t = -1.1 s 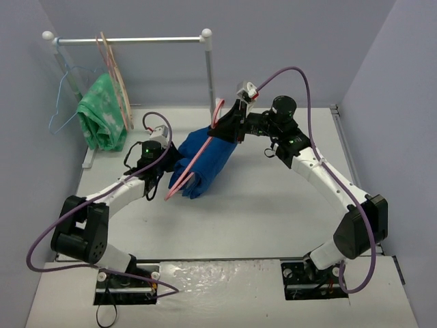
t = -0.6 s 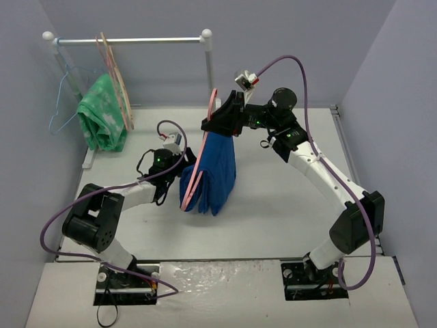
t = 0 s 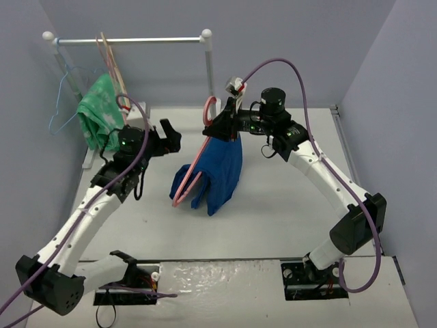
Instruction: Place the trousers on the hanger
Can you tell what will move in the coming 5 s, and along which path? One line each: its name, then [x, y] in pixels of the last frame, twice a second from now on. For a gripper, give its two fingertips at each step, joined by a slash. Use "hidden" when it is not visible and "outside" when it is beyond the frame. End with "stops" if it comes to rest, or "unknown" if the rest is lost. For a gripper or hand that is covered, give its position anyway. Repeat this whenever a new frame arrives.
blue folded trousers: [212, 172] [220, 170] [222, 167] [221, 166] [221, 167] [218, 168] [202, 159] [183, 139] [165, 117] [180, 103] [175, 111]
thick pink plastic hanger: [201, 152] [203, 151] [202, 150] [200, 149] [199, 149] [196, 150] [178, 143] [162, 119] [153, 93] [159, 75] [159, 82]
robot's left gripper: [158, 138]/[181, 135] [158, 140]/[183, 145] [183, 155]/[204, 164] [191, 156]/[203, 161] [198, 156]/[200, 157] [191, 156]/[194, 158] [173, 151]/[175, 152] [153, 122]/[156, 122] [149, 95]/[152, 95] [157, 81]/[159, 81] [158, 86]/[161, 86]
robot's right gripper: [203, 131]/[205, 127] [203, 134]/[206, 130] [202, 130]/[206, 126] [202, 128]/[205, 124] [201, 129]/[205, 125] [197, 131]/[212, 110] [230, 120]/[252, 101] [242, 137]/[266, 121] [258, 152]/[285, 140] [264, 163]/[291, 153] [263, 165]/[290, 155]

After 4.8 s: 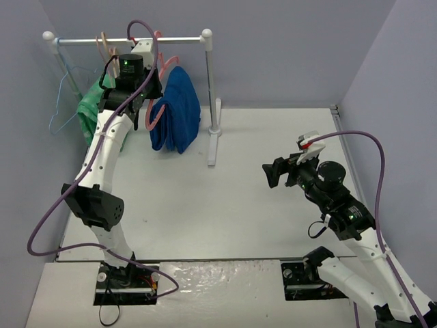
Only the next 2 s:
robot's left gripper: [159, 87]/[162, 87] [144, 83]/[163, 83] [99, 109]/[133, 108] [83, 191]/[117, 186] [98, 200]/[128, 194]
robot's right gripper: [263, 165]/[290, 154] [264, 165]/[292, 155] [276, 159]/[306, 152] [291, 163]/[322, 160] [294, 165]/[325, 163]

